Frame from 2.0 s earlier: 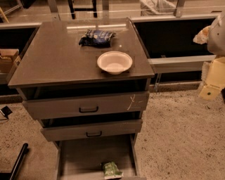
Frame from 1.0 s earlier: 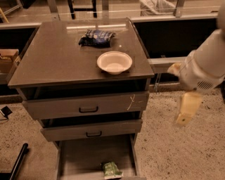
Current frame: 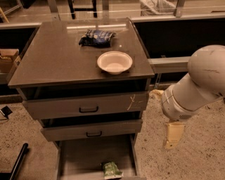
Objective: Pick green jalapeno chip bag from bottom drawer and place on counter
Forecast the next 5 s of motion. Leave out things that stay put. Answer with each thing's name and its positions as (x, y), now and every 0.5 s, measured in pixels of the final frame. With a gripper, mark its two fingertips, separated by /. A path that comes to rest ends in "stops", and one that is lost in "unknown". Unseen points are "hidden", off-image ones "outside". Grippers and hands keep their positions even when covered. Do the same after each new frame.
robot gripper: (150, 94)/(167, 148) (132, 111)/(142, 158) (121, 121)/(124, 163) (121, 121)/(123, 162) (116, 128)/(119, 166) (109, 140)/(113, 173) (102, 152)/(108, 179) (102, 156)/(107, 179) (102, 159)/(106, 179) (102, 166)/(102, 178) (101, 169)/(101, 172)

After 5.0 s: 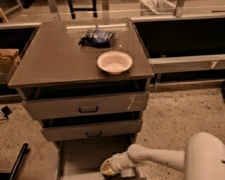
green jalapeno chip bag: (111, 170) (110, 171) (110, 171) (110, 171) (110, 171) (110, 171) (110, 171) (110, 171) (109, 171) (109, 169) (107, 166)
robot gripper: (101, 169)/(101, 172) (101, 159)/(102, 161) (102, 150)/(102, 152) (100, 150)/(101, 164) (100, 146)/(105, 177) (99, 153)/(105, 179) (101, 156)/(108, 179) (103, 159)/(109, 179) (104, 167)/(106, 175) (105, 167)/(105, 170) (103, 161)/(104, 163)

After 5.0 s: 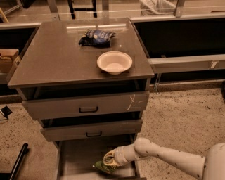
green jalapeno chip bag: (107, 166) (106, 151) (109, 139) (110, 134) (107, 136) (92, 130) (77, 121) (73, 117) (63, 104) (54, 91) (50, 81)
robot gripper: (103, 161)/(104, 163) (104, 145)/(105, 147) (107, 132)/(108, 134) (108, 125)/(109, 128) (104, 127)/(105, 129) (87, 120)/(88, 123) (69, 111)/(70, 114) (66, 106)/(67, 109) (55, 92)/(56, 96) (47, 76)/(48, 80) (42, 61)/(43, 64)

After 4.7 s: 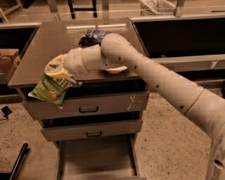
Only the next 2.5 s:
green jalapeno chip bag: (53, 86) (48, 78) (43, 69) (46, 62) (48, 60) (49, 60)
robot gripper: (45, 70)/(46, 73) (40, 56)/(41, 60) (36, 44)/(37, 48) (41, 39)/(41, 43) (45, 38)/(44, 43) (46, 38)/(45, 43)

